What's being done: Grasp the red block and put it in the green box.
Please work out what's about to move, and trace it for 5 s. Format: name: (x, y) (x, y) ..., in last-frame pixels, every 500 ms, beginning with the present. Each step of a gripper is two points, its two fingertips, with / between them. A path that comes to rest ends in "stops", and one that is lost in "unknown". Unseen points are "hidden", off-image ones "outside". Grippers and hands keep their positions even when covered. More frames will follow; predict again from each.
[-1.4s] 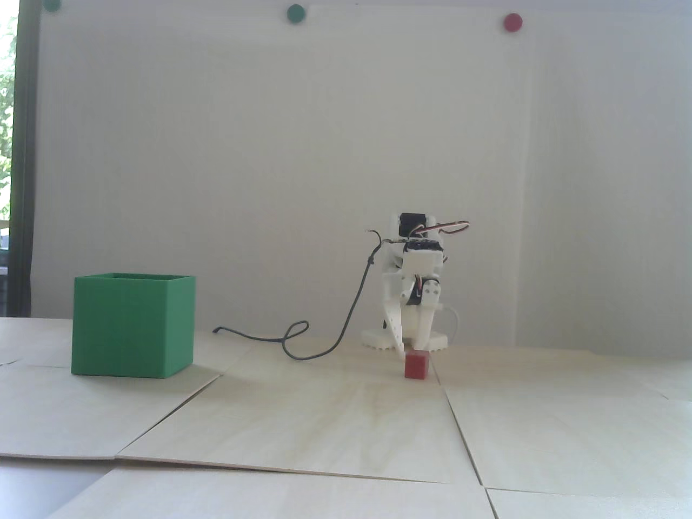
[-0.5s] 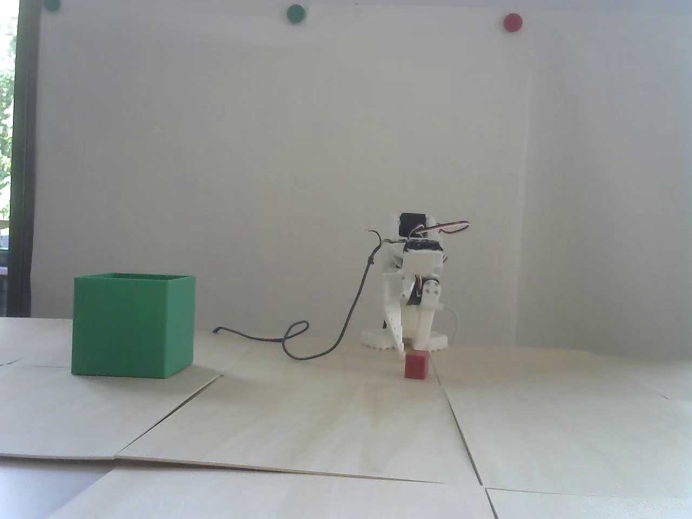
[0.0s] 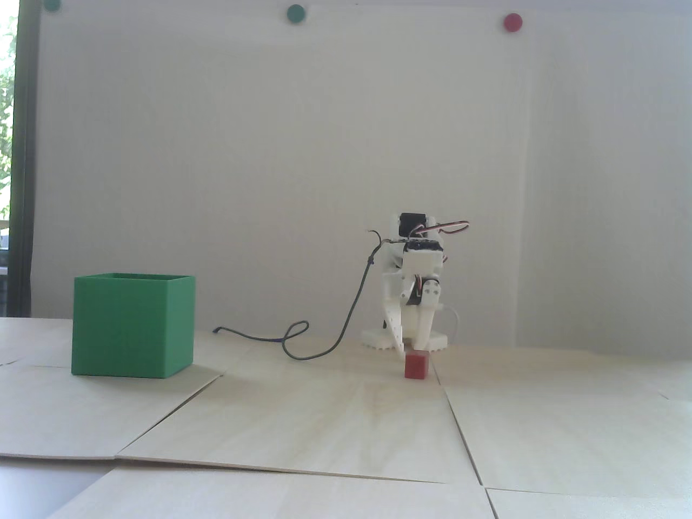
red block: (416, 364) (416, 364) (416, 364) (416, 364) (416, 364) (416, 364) (416, 364) (416, 364) (433, 367) (433, 368) (422, 366)
gripper: (406, 351)/(406, 351) (406, 351)/(406, 351) (406, 351)/(406, 351) (412, 276)/(412, 276) (414, 325)/(414, 325) (413, 337)/(413, 337) (415, 335)/(415, 335) (403, 351)/(403, 351) (403, 354)/(438, 357) (402, 357)/(439, 361) (402, 378)/(439, 384)

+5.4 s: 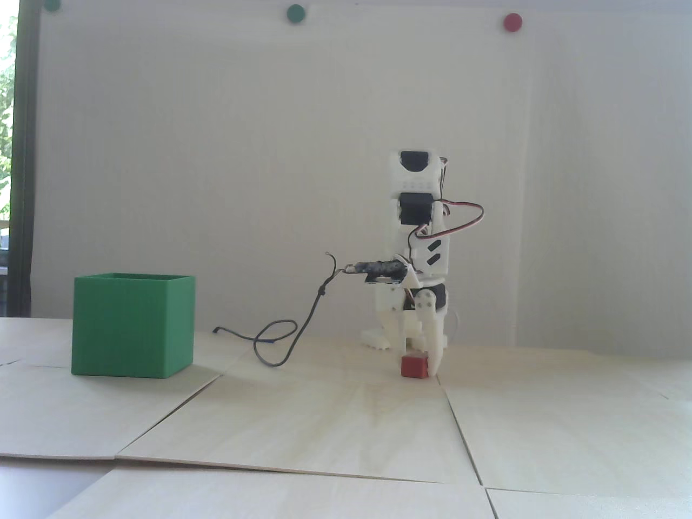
red block: (414, 364) (405, 361) (323, 267) (319, 247) (296, 237) (255, 216) (211, 194) (168, 171) (149, 187) (140, 208) hidden
gripper: (402, 377)/(411, 379) (399, 368)/(406, 370) (321, 262)/(327, 262) (313, 258)/(318, 259) (275, 234)/(279, 235) (232, 216)/(236, 215) (176, 166)/(179, 163) (159, 157)/(164, 153) (111, 155)/(114, 152) (130, 205)/(132, 204) (130, 206)/(134, 204)

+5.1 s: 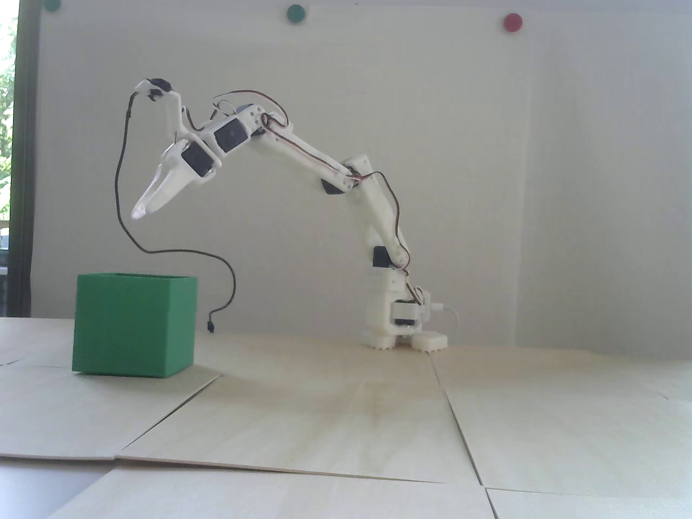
gripper: (129, 206)/(136, 203) (180, 182)/(181, 182) (340, 235)/(340, 235) (383, 325)/(383, 325) (393, 346)/(393, 346) stops

